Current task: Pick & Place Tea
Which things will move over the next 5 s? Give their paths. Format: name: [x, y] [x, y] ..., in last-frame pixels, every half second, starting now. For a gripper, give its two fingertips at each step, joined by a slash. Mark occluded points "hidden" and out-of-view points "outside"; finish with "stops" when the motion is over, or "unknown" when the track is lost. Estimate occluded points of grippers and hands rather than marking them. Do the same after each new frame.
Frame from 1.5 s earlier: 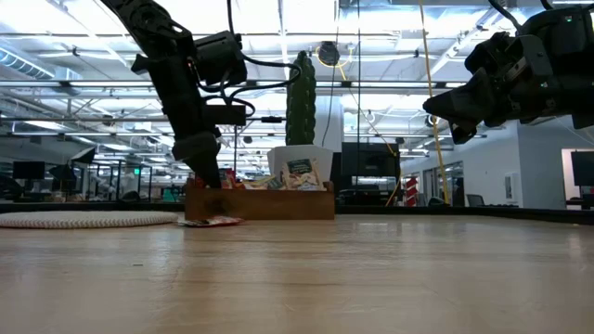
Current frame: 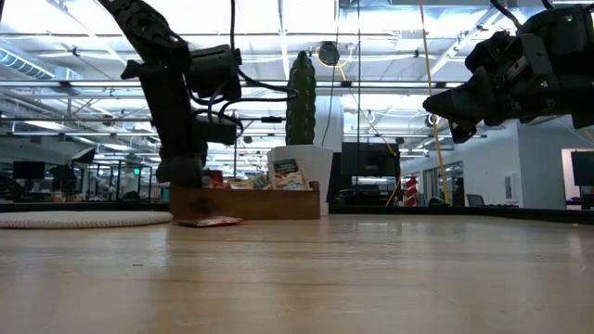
red tea packet: [211, 222] [211, 222] [211, 222] [211, 222] [213, 220] [213, 218] [203, 201] [194, 130] [187, 142] [190, 157] [204, 175]
robot's left gripper: [199, 202]/[199, 202] [198, 187]/[198, 187] [203, 180]/[203, 181] [229, 129]/[229, 127] [208, 196]/[224, 199] [207, 244]/[222, 252] [218, 232]/[219, 233] [219, 97]/[221, 98] [192, 123]/[195, 122] [206, 140]/[209, 140] [219, 163]/[222, 163]

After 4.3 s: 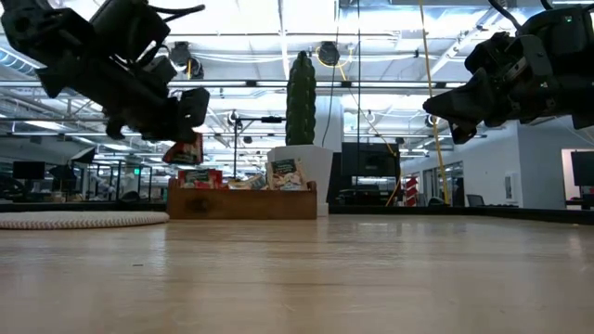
red tea packet: [184, 149] [198, 168] [203, 176] [200, 178] [199, 178] [199, 179] [205, 179] [207, 179] [207, 179] [205, 178] [199, 179]
robot's left gripper: [196, 138]/[198, 138] [215, 160]/[217, 160] [216, 159]/[219, 159] [208, 167]/[218, 170] [213, 147]/[232, 152] [242, 159]/[246, 162] [196, 192]/[196, 193] [200, 183]/[200, 184] [191, 188]/[191, 188] [186, 201]/[186, 202] [195, 176]/[195, 176]

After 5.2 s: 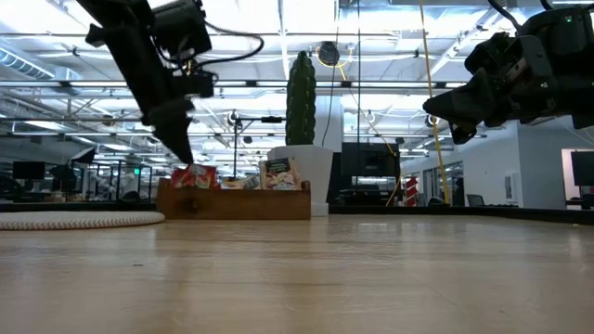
robot's left gripper: [194, 166]/[194, 166] outside outside outside outside outside outside outside outside outside [119, 215]/[118, 216]

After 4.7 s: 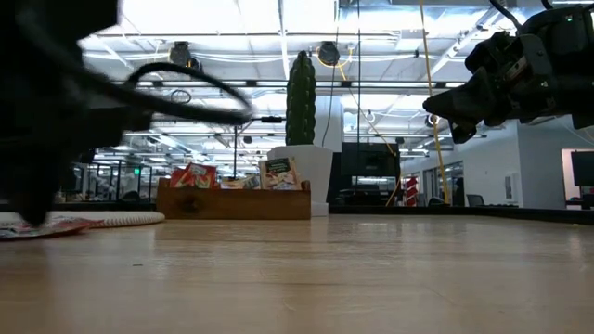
red tea packet: [40, 228] [40, 228] [51, 228] [98, 226] [127, 224] [129, 225] [129, 225] [144, 225] [182, 223] [198, 222] [202, 220]
robot's left gripper: [25, 220]/[24, 221] [73, 186]/[73, 186] outside [126, 232]/[125, 232] [86, 213]/[85, 213] [190, 235]/[189, 236] [119, 201]/[119, 201] [91, 240]/[91, 240] [277, 192]/[277, 192] [195, 201]/[190, 206] [197, 233]/[192, 243]

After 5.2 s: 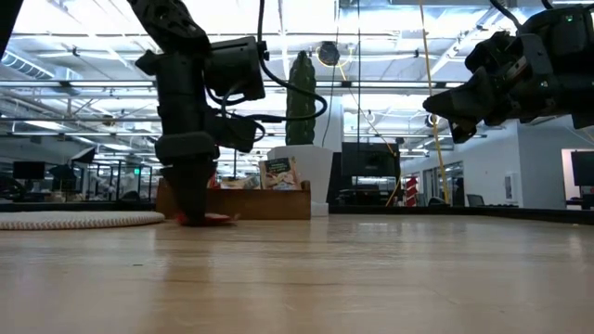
red tea packet: [204, 220] [195, 198] [193, 133] [187, 164] [190, 169] [190, 170] [190, 171] [196, 171] [203, 169] stops
robot's left gripper: [195, 236]/[192, 243] [197, 212]/[197, 212] [202, 136]/[204, 136] [193, 167]/[196, 166] [187, 176]/[204, 173] [183, 175]/[207, 171] [183, 169]/[211, 165] [195, 147]/[221, 144] [194, 151]/[222, 146] [210, 137]/[227, 134] [247, 126]/[248, 125]

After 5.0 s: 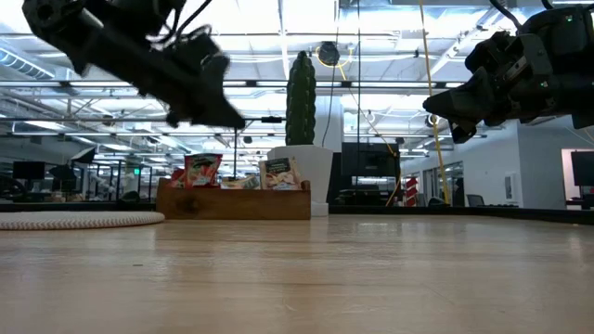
robot's left gripper: [247, 126]/[248, 125] [187, 16]/[187, 15] [143, 37]/[142, 35] [145, 71]/[141, 67] stops
robot's right gripper: [426, 134]/[426, 134] [426, 134]/[426, 134] [426, 134]/[426, 134] [426, 134]/[426, 134] [426, 134]/[426, 134] [443, 117]/[443, 117] [475, 104]/[475, 104] stops

